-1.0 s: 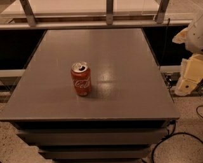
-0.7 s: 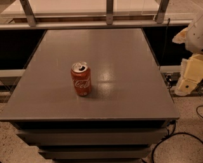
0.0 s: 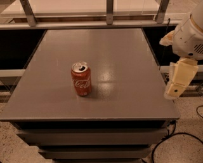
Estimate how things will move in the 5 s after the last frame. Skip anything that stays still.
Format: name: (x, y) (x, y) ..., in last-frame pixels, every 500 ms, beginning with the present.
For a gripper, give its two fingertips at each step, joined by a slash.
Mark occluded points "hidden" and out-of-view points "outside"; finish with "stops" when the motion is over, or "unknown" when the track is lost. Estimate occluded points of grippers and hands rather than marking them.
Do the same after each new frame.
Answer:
robot gripper: (170, 96)/(161, 43) (153, 99)/(146, 45) (132, 96)/(134, 46) (121, 101)/(125, 48) (110, 106)/(116, 50) (101, 109)/(109, 52) (96, 109)/(105, 53) (79, 112)/(86, 56) (62, 115)/(65, 58) (58, 110)/(59, 55) (63, 102)/(64, 49)

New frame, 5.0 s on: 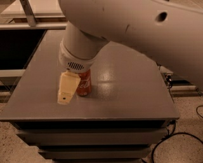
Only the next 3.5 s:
robot gripper: (63, 102)/(64, 49) (68, 96)/(68, 44) (74, 94)/(73, 43) (79, 96)/(77, 49) (79, 96)/(78, 53) (79, 92)/(78, 58) (80, 89)/(78, 63) (80, 87)/(78, 66)

